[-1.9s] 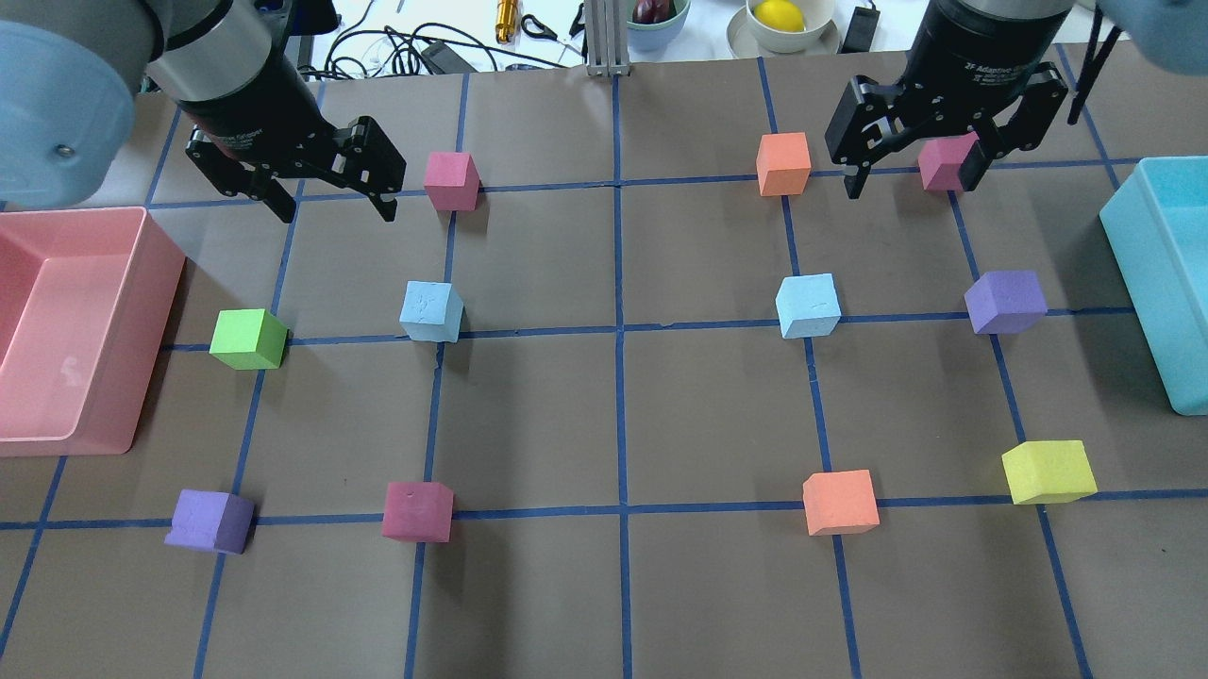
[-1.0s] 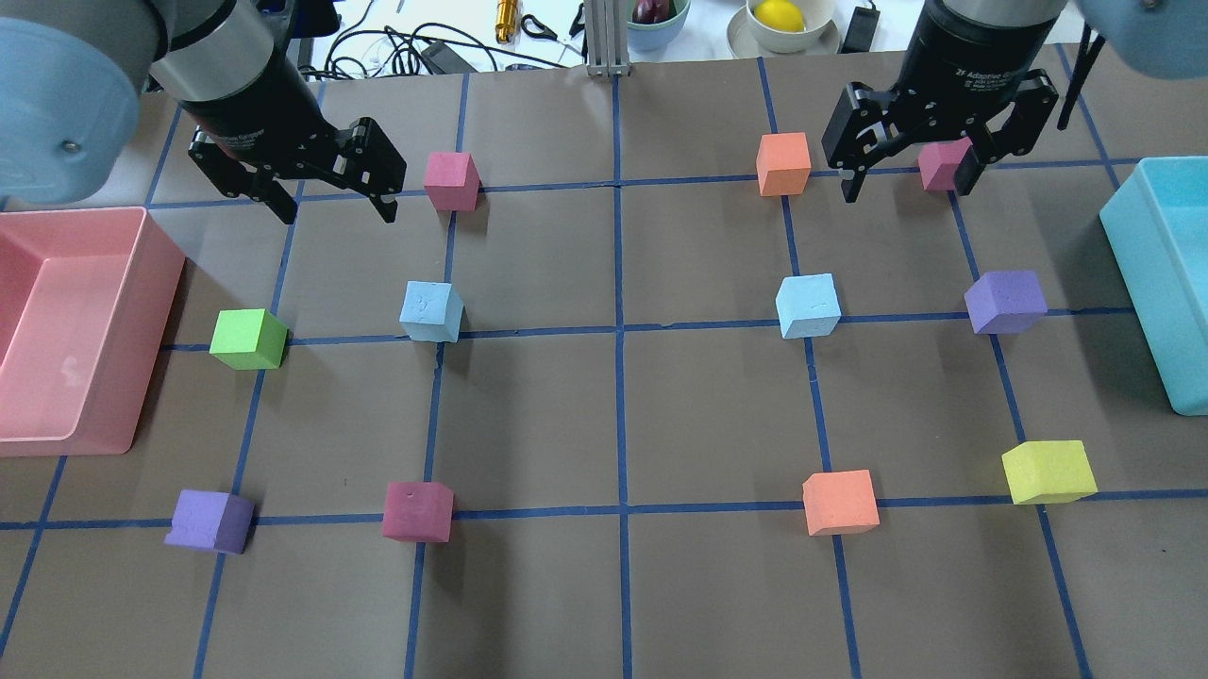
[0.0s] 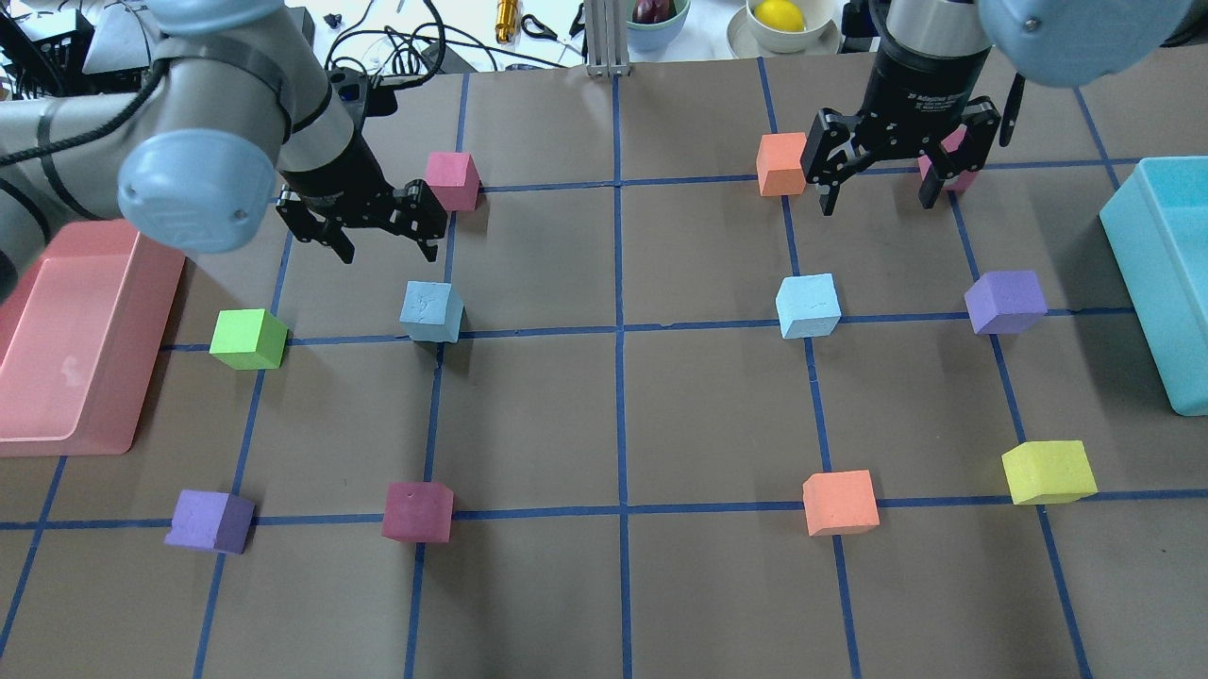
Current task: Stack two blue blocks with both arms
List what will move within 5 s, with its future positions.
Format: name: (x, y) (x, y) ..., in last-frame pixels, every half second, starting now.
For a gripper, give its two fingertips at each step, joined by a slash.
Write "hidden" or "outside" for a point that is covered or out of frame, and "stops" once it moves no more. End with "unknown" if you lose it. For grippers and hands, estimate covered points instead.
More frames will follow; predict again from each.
light blue block: (432, 311) (432, 311) (432, 311) (432, 310) (430, 307) (427, 297) (424, 272) (423, 252) (425, 243) (432, 235) (466, 235)
light blue block: (808, 306) (809, 306) (809, 307) (804, 301) (785, 276) (743, 268) (663, 289) (616, 305) (616, 314) stops
robot's left gripper: (356, 259)/(432, 256) (389, 302)/(457, 301) (402, 312)/(466, 311) (397, 313)/(460, 313) (405, 320)/(449, 320) (413, 300)/(451, 299) (412, 280)/(451, 279) (406, 254)/(443, 254) (410, 249)/(448, 249) (412, 237)/(450, 237) (447, 242)/(486, 240)
robot's right gripper: (829, 208)/(920, 202) (795, 231)/(869, 226) (782, 292)/(850, 288) (779, 304)/(843, 300) (783, 285)/(824, 283) (713, 242)/(756, 245) (624, 271)/(666, 275) (599, 295)/(639, 299) (602, 305)/(643, 309) (592, 296)/(657, 302) (643, 235)/(714, 242)

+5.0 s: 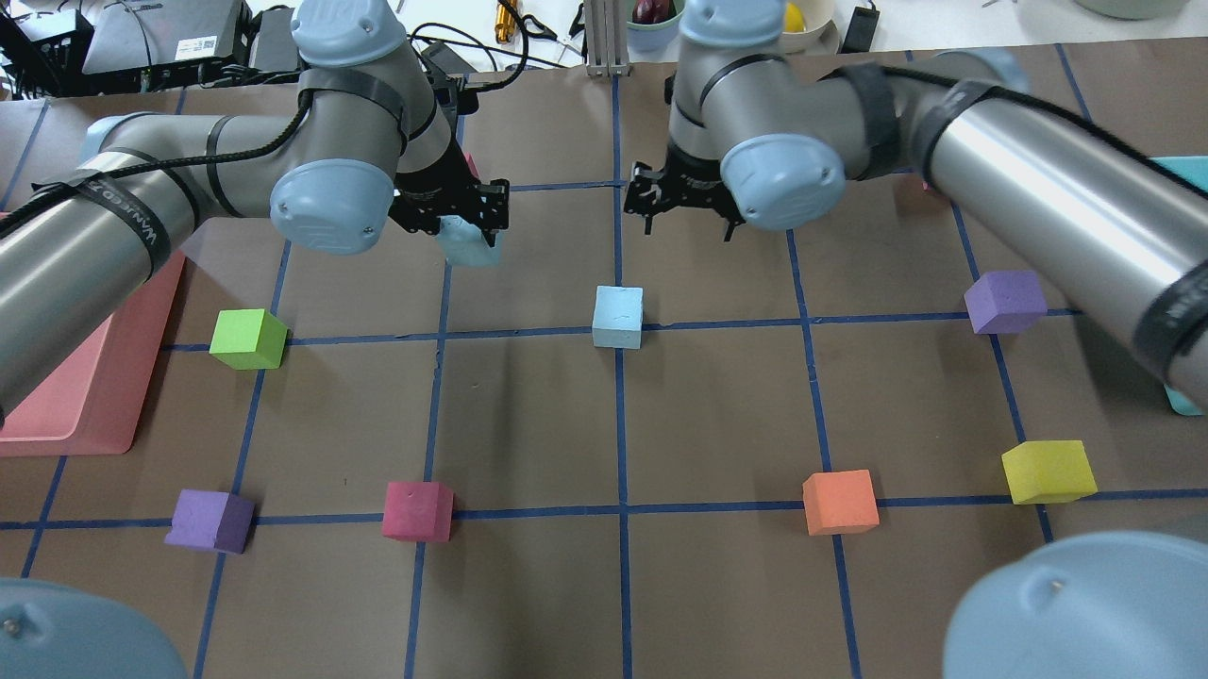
light blue block: (470, 236) (570, 272) (594, 279) (610, 283) (610, 293) (611, 299) (613, 304) (613, 292) stops
robot's left gripper: (454, 243)/(492, 241) (555, 275)/(595, 274) (600, 293)/(640, 292) (590, 286)/(630, 287) (588, 294)/(627, 295) (591, 298)/(630, 299) (586, 302)/(637, 303) (590, 283)/(661, 280) (502, 218)/(584, 219) (341, 185)/(430, 196) (310, 203)/(403, 216)
robot's right gripper: (654, 229)/(726, 236) (777, 202)/(863, 207) (818, 195)/(912, 202) (827, 199)/(926, 206) (833, 211)/(936, 218) (853, 214)/(958, 216) (855, 220)/(961, 222) (850, 221)/(955, 224) stops

